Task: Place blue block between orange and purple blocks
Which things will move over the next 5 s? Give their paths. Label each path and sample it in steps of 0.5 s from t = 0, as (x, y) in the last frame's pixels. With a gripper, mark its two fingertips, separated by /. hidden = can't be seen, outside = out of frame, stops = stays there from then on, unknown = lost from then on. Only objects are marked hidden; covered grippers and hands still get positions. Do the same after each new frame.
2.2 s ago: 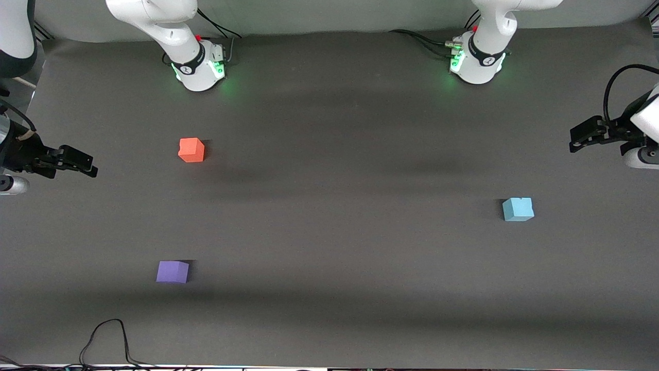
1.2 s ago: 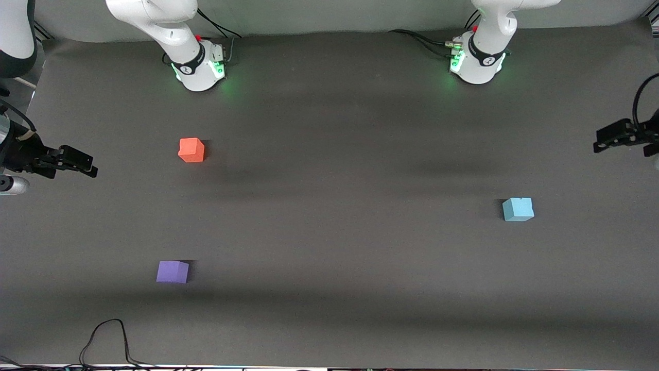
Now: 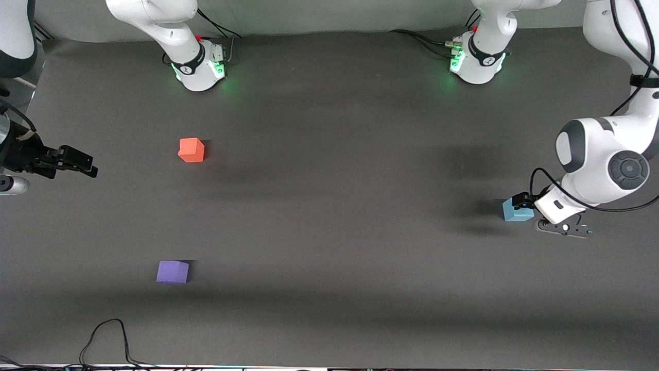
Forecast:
light blue block: (518, 209) (518, 209) (525, 209) (532, 209) (520, 200) hidden (343, 186) (341, 188) stops
robot's left gripper: (517, 207)/(548, 212) (510, 211)/(539, 215) (508, 210)/(534, 213) (519, 213)/(537, 215) (495, 197)/(515, 198) (370, 170)/(389, 170) (332, 190)/(348, 188) (330, 194)/(347, 192) (347, 197)/(377, 195) (463, 208)/(498, 206) (548, 188)/(588, 188)
robot's right gripper: (57, 175)/(95, 174) (57, 175)/(95, 174) (57, 175)/(95, 174) (57, 175)/(95, 174) (57, 175)/(95, 174) (68, 175)/(106, 172) (65, 171)/(103, 168) (123, 165)/(162, 159) (189, 170)/(225, 165) (261, 176)/(295, 174) (313, 185)/(342, 185)

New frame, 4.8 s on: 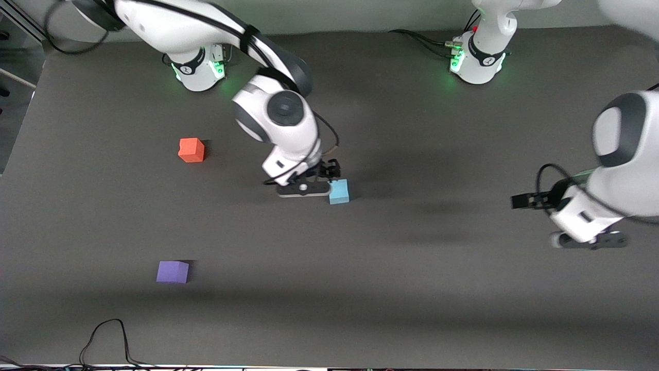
light blue block: (338, 191) (338, 191) (337, 191) (307, 196) (236, 201) (174, 207) (190, 203) (186, 206) stops
robot's left gripper: (517, 203)/(555, 202) (577, 169)/(621, 169) (581, 155)/(627, 155) (579, 145)/(625, 145) (574, 149)/(619, 149) stops
robot's right gripper: (299, 182)/(330, 180) (322, 188)/(348, 189) (330, 191)/(347, 191) (312, 190)/(331, 191) (229, 196)/(249, 198) (166, 203)/(184, 204) (186, 200)/(201, 200) (183, 203)/(198, 204) (177, 204)/(195, 205) (162, 202)/(187, 203) (118, 171)/(149, 169)

